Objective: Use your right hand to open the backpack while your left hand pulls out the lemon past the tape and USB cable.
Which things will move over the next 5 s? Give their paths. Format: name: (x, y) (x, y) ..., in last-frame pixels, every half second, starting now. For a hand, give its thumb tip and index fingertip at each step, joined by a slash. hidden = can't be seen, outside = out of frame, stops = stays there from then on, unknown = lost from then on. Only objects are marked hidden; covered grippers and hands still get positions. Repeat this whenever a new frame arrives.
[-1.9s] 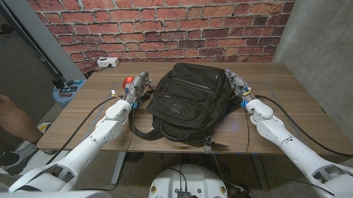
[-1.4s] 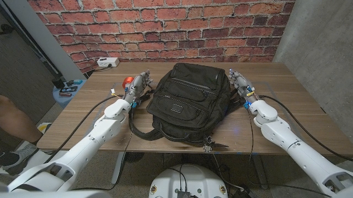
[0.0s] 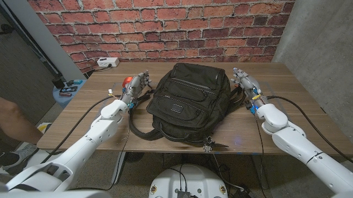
right robot hand: (232, 80)/(234, 69) (234, 80)/(235, 69) (234, 79)/(235, 69) (232, 77)/(235, 70) (229, 80)/(232, 71) (223, 83)/(228, 73) (219, 88)/(224, 76) (217, 94)/(221, 80) (214, 99)/(217, 85) (211, 105)/(214, 89) (208, 110)/(211, 94)

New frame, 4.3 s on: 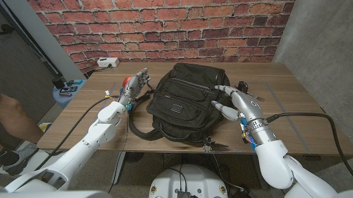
right robot hand: (212, 102)/(215, 87) (210, 108)/(212, 92) (207, 113)/(209, 96) (206, 117)/(208, 99) (206, 120)/(207, 102) (206, 124)/(207, 106) (205, 126)/(206, 108) (203, 128)/(204, 110) (202, 130)/(202, 113) (199, 132)/(198, 114) (196, 132)/(194, 115)

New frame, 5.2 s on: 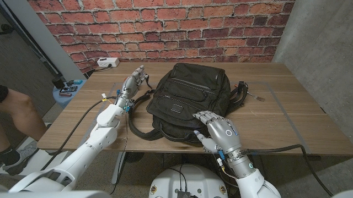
left robot hand: (140, 70)/(142, 66) (139, 71)/(142, 67) (138, 72)/(141, 67) (138, 73)/(141, 68) (138, 74)/(141, 69) (138, 75)/(141, 70) (138, 75)/(142, 71) (139, 76)/(142, 72) (140, 77)/(143, 73) stops
right robot hand: (195, 131)/(193, 114) (195, 130)/(193, 114) (195, 127)/(192, 114) (195, 124)/(192, 115) (196, 120)/(192, 113) (196, 115)/(193, 110) (197, 110)/(194, 106) (199, 105)/(196, 101) (202, 100)/(198, 96) (205, 95)/(201, 91) (206, 90)/(203, 86)

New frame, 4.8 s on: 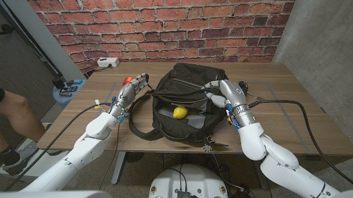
left robot hand: (141, 79)/(145, 74) (141, 77)/(145, 73) (143, 80)/(147, 74) (144, 83)/(147, 77) (145, 85)/(148, 78) (148, 87)/(151, 81) (152, 89)/(155, 83) (158, 90)/(161, 84) (167, 90)/(170, 85) (171, 91)/(175, 85) (173, 93)/(178, 86)
right robot hand: (206, 92)/(202, 89) (207, 87)/(204, 83) (208, 84)/(204, 79) (209, 82)/(206, 77) (209, 79)/(206, 74) (209, 76)/(207, 71) (211, 73)/(208, 68) (212, 72)/(210, 66) (214, 71)/(212, 65) (215, 70)/(215, 63) (216, 69)/(217, 62)

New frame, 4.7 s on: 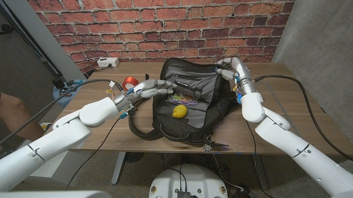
left robot hand: (173, 91)/(176, 86) (173, 94)/(179, 87) (173, 97)/(181, 88) (174, 100)/(183, 89) (176, 101)/(184, 90) (180, 104)/(187, 93) (181, 107)/(187, 95) (181, 110)/(186, 98) (182, 112)/(186, 100) (183, 114)/(186, 101) (184, 115)/(187, 102)
right robot hand: (216, 69)/(217, 63) (217, 69)/(218, 62) (218, 68)/(219, 62) (219, 68)/(220, 61) (220, 66)/(221, 60) (221, 66)/(222, 59) (222, 65)/(224, 59) (223, 65)/(225, 58) stops

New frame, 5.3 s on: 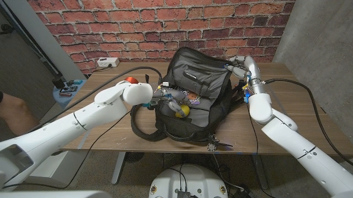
yellow lemon: (183, 111) (182, 111) (182, 111) (181, 110) (180, 109) (178, 108) (177, 107) (174, 108) (168, 108) (163, 105) (156, 104)
left robot hand: (184, 115)/(187, 103) (183, 115)/(187, 104) (182, 116)/(187, 104) (182, 116)/(186, 103) (182, 115)/(184, 102) (180, 114)/(183, 101) (179, 113)/(181, 101) (176, 114)/(177, 101) (171, 114)/(172, 101) (166, 111)/(167, 99) (160, 110)/(160, 98)

